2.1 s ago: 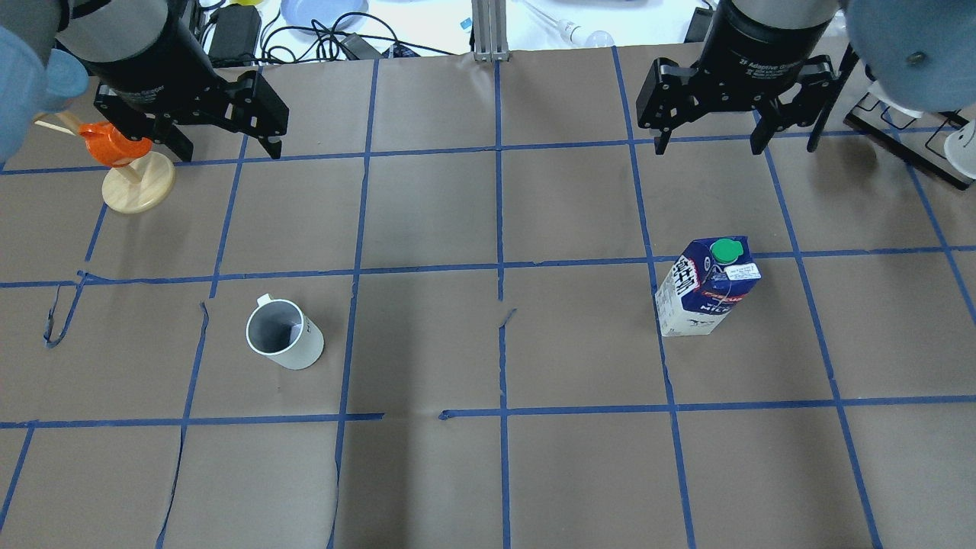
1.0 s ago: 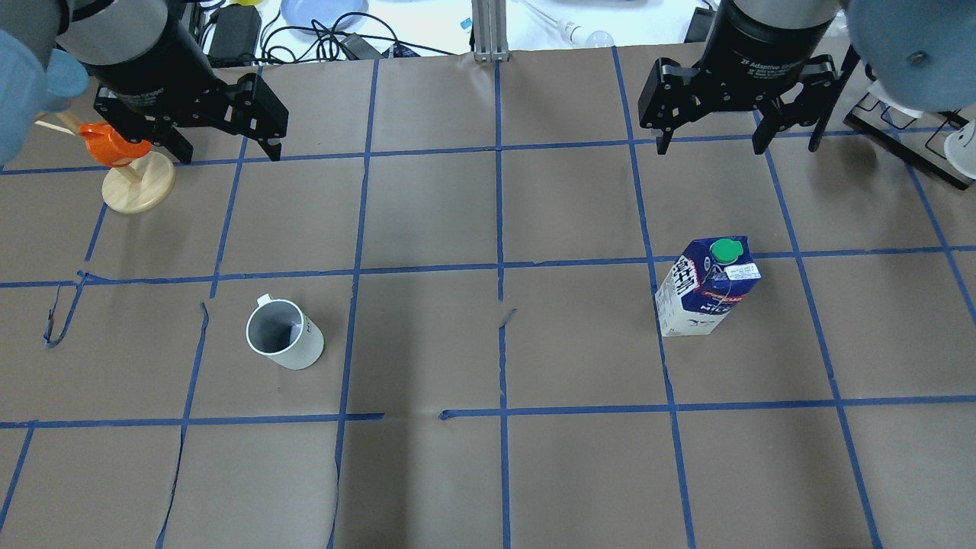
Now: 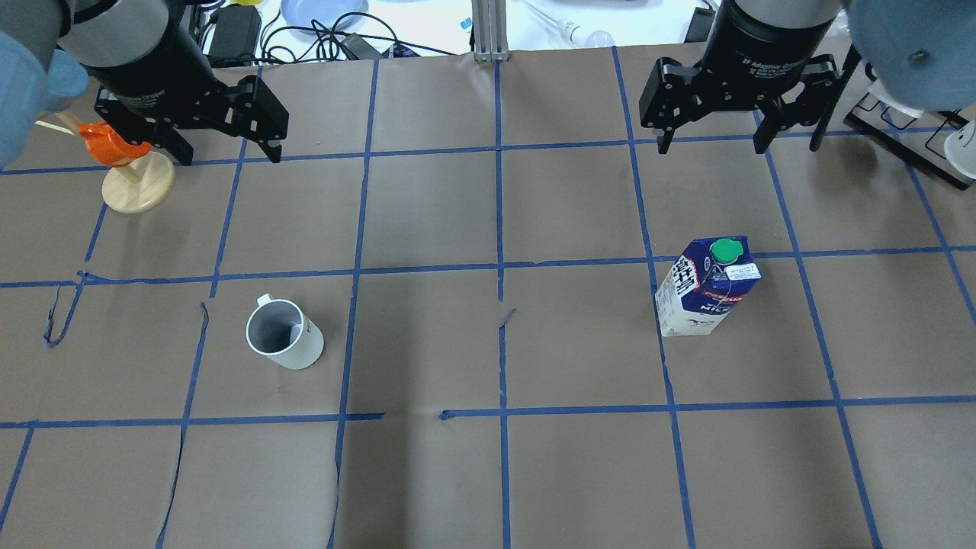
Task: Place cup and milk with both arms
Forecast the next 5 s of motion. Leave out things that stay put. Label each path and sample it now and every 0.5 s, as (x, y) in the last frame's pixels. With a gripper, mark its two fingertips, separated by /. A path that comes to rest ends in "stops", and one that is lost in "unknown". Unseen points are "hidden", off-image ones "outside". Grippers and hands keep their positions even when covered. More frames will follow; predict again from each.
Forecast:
white mug: (285, 332) (285, 332) (285, 332) (285, 332) (286, 333) (293, 319) (320, 263) (401, 218) (464, 218) (483, 229) (486, 232)
robot's left gripper: (193, 158)/(274, 154) (180, 170)/(260, 166) (175, 245)/(241, 247) (208, 297)/(265, 298) (234, 325)/(274, 325) (255, 323)/(257, 323) (276, 262)/(278, 261) (366, 218)/(368, 218) (438, 215)/(440, 214) (462, 227)/(464, 226) (456, 230)/(473, 222)

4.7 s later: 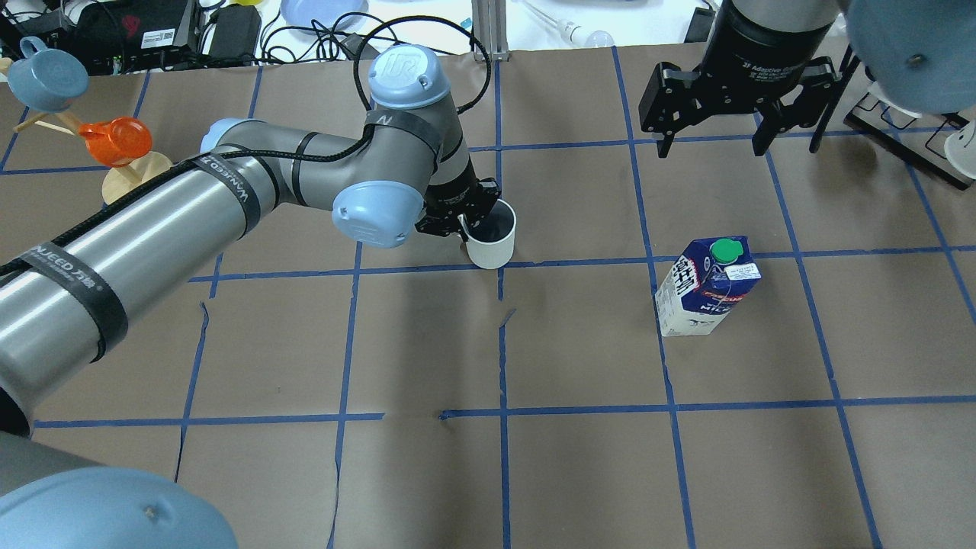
robot's left gripper: (464, 232)/(468, 230) (407, 220)/(451, 200) (254, 186)/(318, 173) (206, 147)/(281, 136) (207, 134)/(283, 126) (199, 134)/(277, 128) (189, 143)/(268, 138) stops
robot's right gripper: (662, 150)/(750, 149) (662, 151)/(749, 151) (673, 163)/(754, 159) (701, 201)/(773, 201) (695, 239)/(763, 240) (692, 257)/(756, 258) (692, 255)/(756, 255) (690, 254)/(753, 255) (682, 260)/(744, 261) (681, 272)/(740, 271) (680, 281)/(737, 278)

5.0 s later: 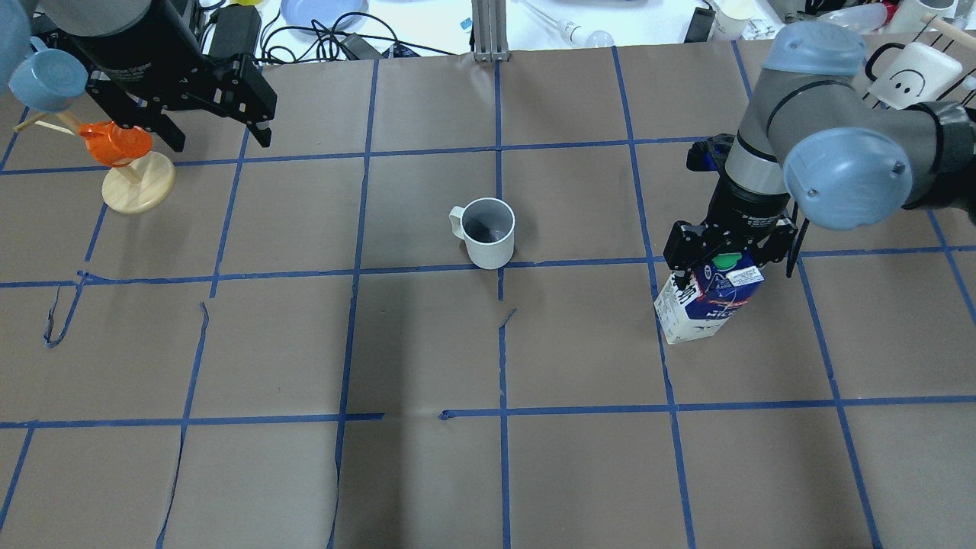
blue and white milk carton: (708, 294) (706, 294) (705, 291) (706, 275) (679, 246) (631, 212) (583, 217) (555, 220) (548, 219) stops
robot's right gripper: (680, 281)/(737, 278) (685, 282)/(732, 279) (696, 274)/(727, 272) (698, 255)/(728, 253) (679, 228)/(707, 228) (625, 192)/(652, 193) (567, 195)/(593, 197) (543, 200)/(569, 203) (537, 200)/(563, 203) (533, 199)/(562, 202) (523, 187)/(579, 194)

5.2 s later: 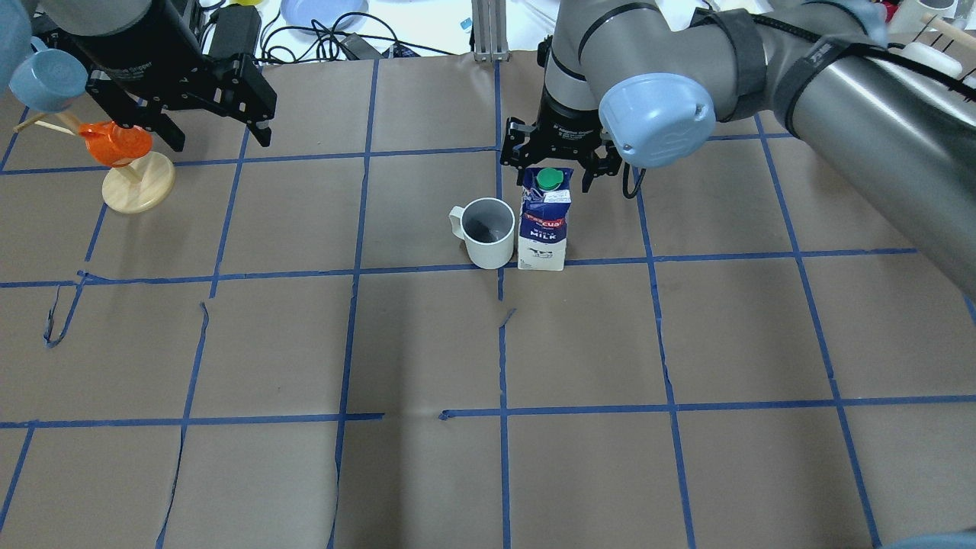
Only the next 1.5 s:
robot's right gripper: (524, 176)/(583, 183) (544, 145)/(617, 148) (640, 150)/(719, 141) (682, 158)/(768, 148)

